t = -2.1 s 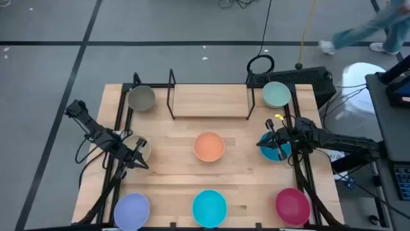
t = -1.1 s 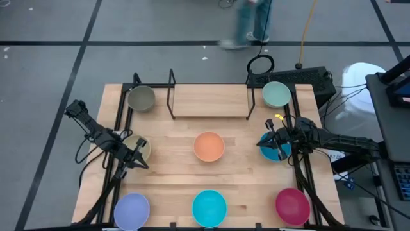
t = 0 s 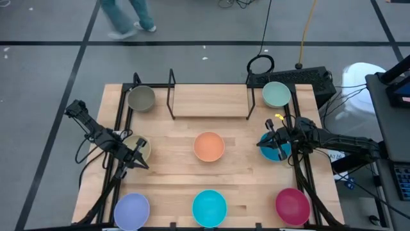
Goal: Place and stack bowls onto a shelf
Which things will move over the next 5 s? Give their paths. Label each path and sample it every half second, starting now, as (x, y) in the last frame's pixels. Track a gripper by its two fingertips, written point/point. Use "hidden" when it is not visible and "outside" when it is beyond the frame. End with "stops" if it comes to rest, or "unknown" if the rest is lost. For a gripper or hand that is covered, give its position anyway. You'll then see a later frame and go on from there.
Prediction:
robot's right gripper: (256, 146)/(256, 146) (263, 139)/(263, 139) (264, 133)/(264, 133) (260, 123)/(260, 123) (261, 116)/(262, 112) (271, 122)/(272, 118) (271, 139)/(271, 135) (269, 142)/(269, 139) (266, 145)/(267, 142) (263, 151)/(265, 149) (261, 154)/(263, 151)

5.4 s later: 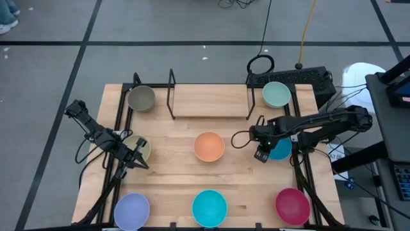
blue bowl: (277, 146) (266, 137) (268, 137) (270, 117) (261, 90) (234, 83) (227, 84) (227, 87) (229, 91) (231, 94) (231, 96)
robot's right gripper: (260, 152)/(262, 150) (258, 152)/(258, 151) (263, 151)/(263, 151) (268, 132)/(268, 132) (257, 109)/(257, 109) (231, 100)/(231, 100) (224, 103)/(224, 103) (224, 102)/(224, 102) (229, 107)/(229, 107) (229, 108)/(229, 107) (228, 113)/(228, 109)

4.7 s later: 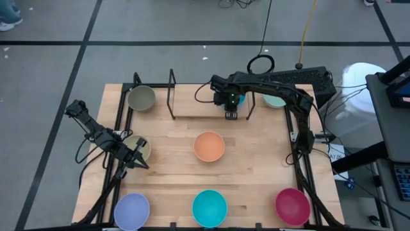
robot's left gripper: (148, 169)/(148, 170) (148, 169)/(148, 170) (153, 161)/(152, 161) (152, 143)/(151, 144) (138, 128)/(138, 129) (132, 122)/(132, 122) (141, 125)/(141, 126) (156, 137)/(156, 138) (169, 137)/(170, 143) (188, 153)/(188, 160) (198, 158)/(197, 165)
robot's right gripper: (229, 111)/(229, 108) (229, 112)/(228, 107) (233, 103)/(232, 98) (247, 104)/(247, 98) (260, 109)/(259, 103) (260, 111)/(260, 104) (262, 113)/(261, 106) (264, 117)/(263, 111) (264, 121)/(262, 115) (275, 119)/(273, 112) (283, 119)/(281, 111)

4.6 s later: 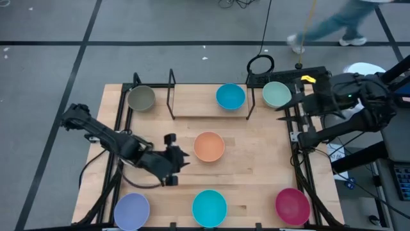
orange bowl: (209, 146) (209, 146) (209, 146) (209, 146) (206, 144) (204, 136) (201, 118) (196, 100) (192, 91) (192, 93) (191, 95)
robot's left gripper: (190, 155)/(191, 162) (200, 159)/(199, 165) (204, 157)/(203, 163) (205, 157)/(205, 163) (209, 157)/(209, 160) (211, 154)/(211, 154) (212, 130)/(212, 130) (204, 109)/(204, 109) (201, 102)/(201, 103) stops
robot's right gripper: (277, 119)/(275, 112) (283, 119)/(282, 112) stops

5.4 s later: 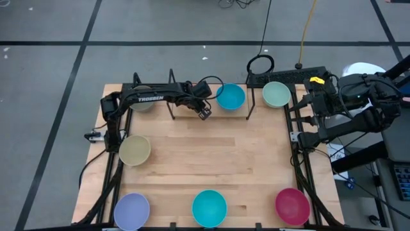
large turquoise bowl: (209, 209) (209, 209) (209, 209) (209, 209) (209, 209) (209, 209) (209, 209) (209, 209) (210, 209) (212, 208) (218, 192)
robot's left gripper: (200, 103)/(202, 106) (200, 99)/(203, 103) (195, 114)/(197, 119) (185, 151)/(186, 157) (180, 164)/(182, 170) (176, 170)/(179, 177) (174, 173)/(177, 179) stops
robot's right gripper: (285, 121)/(283, 114) (285, 121)/(283, 114) (284, 125)/(282, 118) (268, 136)/(266, 130) (255, 167)/(251, 161) (228, 184)/(225, 178) (221, 183)/(219, 178) (217, 190)/(216, 185) (214, 194)/(213, 189) (211, 195)/(210, 190) (208, 185)/(208, 185)

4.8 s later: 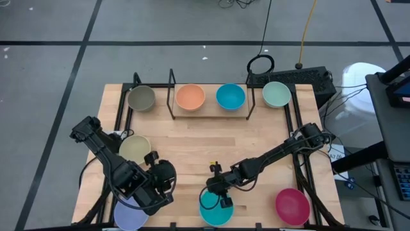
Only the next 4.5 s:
large turquoise bowl: (216, 207) (221, 168) (226, 129) (228, 97) (230, 90) (230, 93) (232, 95) stops
robot's left gripper: (173, 172)/(176, 178) (173, 172)/(176, 178) (174, 172)/(176, 178) (174, 172)/(176, 178) (175, 168)/(178, 174) (178, 163)/(180, 169) stops
robot's right gripper: (209, 190)/(209, 190) (212, 160)/(212, 160) (224, 110)/(224, 110) (229, 78)/(229, 78) (233, 76)/(233, 76) (232, 82)/(232, 82) (233, 83)/(233, 82) (231, 83)/(232, 79) (225, 88)/(226, 82) (227, 77)/(228, 71)

